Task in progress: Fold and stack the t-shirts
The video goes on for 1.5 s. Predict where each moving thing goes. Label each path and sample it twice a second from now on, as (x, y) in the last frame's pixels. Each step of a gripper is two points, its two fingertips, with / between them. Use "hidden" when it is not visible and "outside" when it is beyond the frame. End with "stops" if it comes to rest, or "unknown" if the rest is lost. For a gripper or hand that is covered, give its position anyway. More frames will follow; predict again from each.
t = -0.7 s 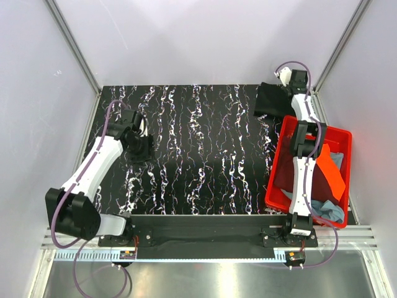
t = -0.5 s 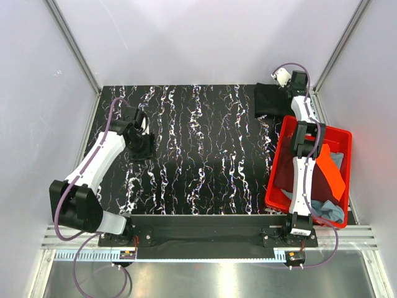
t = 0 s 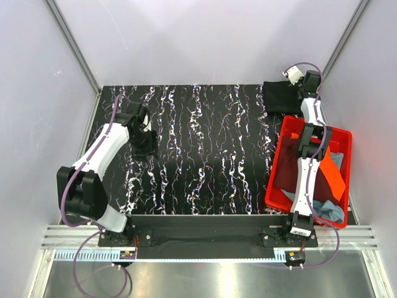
left gripper: (139, 157)/(158, 155) (141, 159)/(158, 156) (143, 164)/(158, 159) (145, 173)/(158, 166)
right gripper: (297, 91)/(300, 89) (299, 80)/(306, 79) (277, 83)/(287, 84) (221, 109)/(232, 114)

